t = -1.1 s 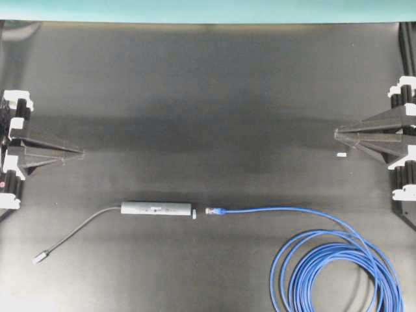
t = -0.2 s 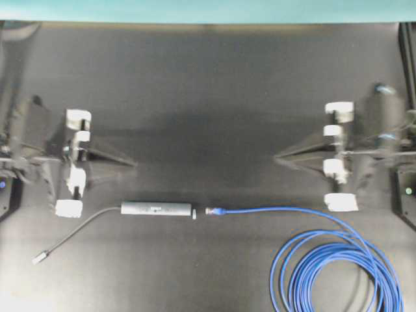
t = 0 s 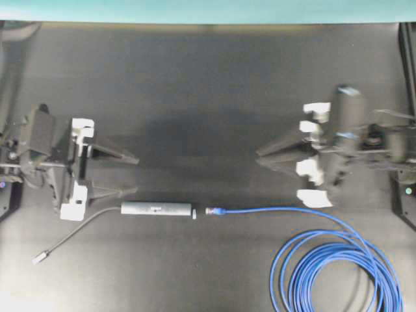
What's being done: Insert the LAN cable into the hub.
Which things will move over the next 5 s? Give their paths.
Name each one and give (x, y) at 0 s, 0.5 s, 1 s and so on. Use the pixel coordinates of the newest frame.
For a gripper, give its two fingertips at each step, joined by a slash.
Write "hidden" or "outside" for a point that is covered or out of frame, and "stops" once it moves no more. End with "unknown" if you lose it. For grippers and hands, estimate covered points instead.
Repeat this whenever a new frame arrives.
robot's left gripper: (143, 153)/(139, 186) (164, 184)/(160, 214) (171, 189)/(167, 218) (176, 199)/(175, 216) (181, 199)/(180, 213) (187, 199)/(186, 213) (183, 198)/(182, 213) (182, 198)/(181, 213) (190, 199)/(189, 215) stops
robot's right gripper: (256, 163)/(257, 149) (241, 177)/(245, 137) (241, 183)/(245, 144) (241, 188)/(245, 148) (240, 203)/(243, 164) (230, 231)/(230, 195) (218, 232)/(219, 198) (218, 217)/(218, 207) (210, 214)/(211, 204) stops

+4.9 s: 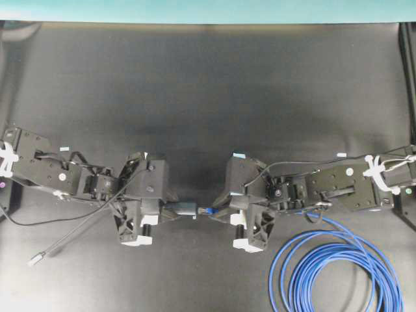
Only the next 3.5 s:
grey USB hub: (160, 208) (163, 209) (167, 209) (169, 207) (171, 205) stops
robot's left gripper: (188, 200)/(187, 215) (193, 200)/(191, 216) (198, 201)/(197, 216) (202, 197)/(201, 212) (206, 195)/(205, 210) (205, 195)/(204, 210) (204, 196)/(203, 211) (201, 193)/(198, 216)
robot's right gripper: (209, 216)/(210, 205) (207, 216)/(208, 205) (207, 216)/(207, 206) (207, 213)/(207, 202) (204, 210)/(205, 200) (204, 210)/(204, 199) (202, 214)/(203, 194) (200, 223)/(201, 187)

